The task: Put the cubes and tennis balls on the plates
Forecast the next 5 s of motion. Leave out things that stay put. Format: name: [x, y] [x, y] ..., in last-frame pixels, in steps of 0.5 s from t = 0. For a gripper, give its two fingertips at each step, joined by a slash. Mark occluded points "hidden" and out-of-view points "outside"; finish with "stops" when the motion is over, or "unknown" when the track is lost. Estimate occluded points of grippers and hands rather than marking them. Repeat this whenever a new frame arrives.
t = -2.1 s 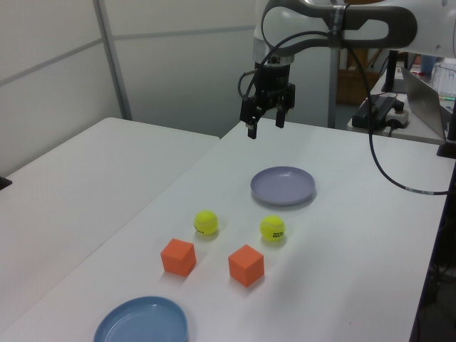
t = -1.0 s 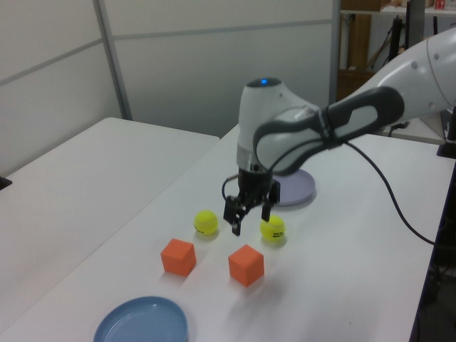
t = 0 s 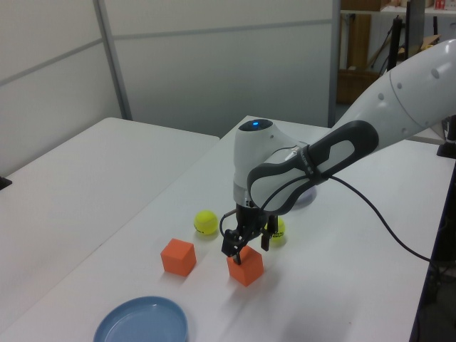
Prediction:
orange cube: [245, 266] [243, 265] [243, 264] [243, 264] [244, 265] [244, 265] [244, 265] [225, 262] [180, 277] [153, 309] [148, 323]
gripper: [264, 251]/[237, 265] [259, 250]/[233, 264] [260, 235]/[233, 248] [263, 251]/[237, 266] [260, 258]/[234, 273] [256, 250]/[229, 264] [256, 253]/[230, 268] [244, 258]/[224, 270] [180, 253]/[160, 263] [159, 310]/[138, 324] [154, 279]/[122, 297]

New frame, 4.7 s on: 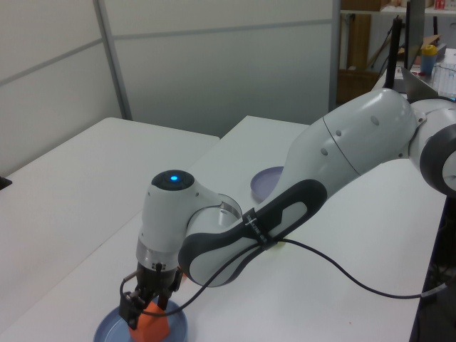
orange cube: [178, 257] [178, 257] [178, 257] [178, 257] [179, 258] [167, 254] [148, 280] [149, 298] [151, 301] stops
gripper: [159, 309]/[133, 325] [167, 248]/[139, 266] [193, 223]/[175, 243] [201, 247]/[184, 267] [187, 250]/[170, 270] [172, 253]/[160, 267] [151, 264]/[136, 280] [157, 292]/[142, 310] [157, 270]/[132, 296] [219, 193]/[193, 211] [273, 195]/[249, 211]

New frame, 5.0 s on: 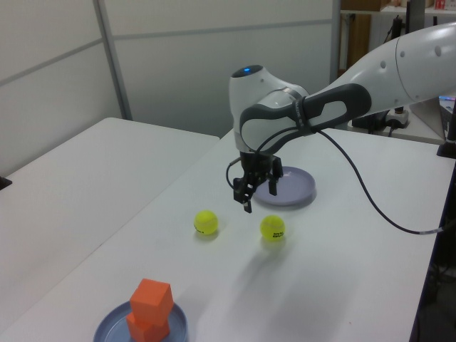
yellow tennis ball: [272, 228] [272, 228] [272, 228] [274, 209] [283, 175] [282, 184] [281, 190] stops
yellow tennis ball: [206, 222] [206, 222] [206, 222] [206, 222] [206, 222] [206, 222] [206, 222] [206, 223] [208, 210] [227, 182] [257, 174]
gripper: [273, 195]/[249, 211] [284, 210]/[262, 226] [285, 221]/[264, 237] [280, 208]/[264, 217] [290, 175]/[274, 181] [285, 170]/[264, 179] [241, 185]/[219, 194] [223, 207]/[201, 217] [216, 222]/[200, 231] [241, 167]/[224, 172] [266, 173]/[249, 178]

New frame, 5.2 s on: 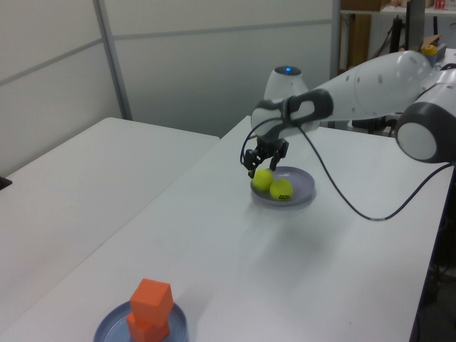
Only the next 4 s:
yellow tennis ball: [262, 180] [286, 170] [292, 171] [298, 174] stops
gripper: [273, 169]/[253, 177] [266, 146]/[243, 156] [262, 153]/[240, 165] [264, 154]/[241, 166] [264, 154]/[241, 167] [264, 153]/[241, 166] [264, 152]/[241, 164] [265, 150]/[241, 162] [265, 148]/[241, 160]

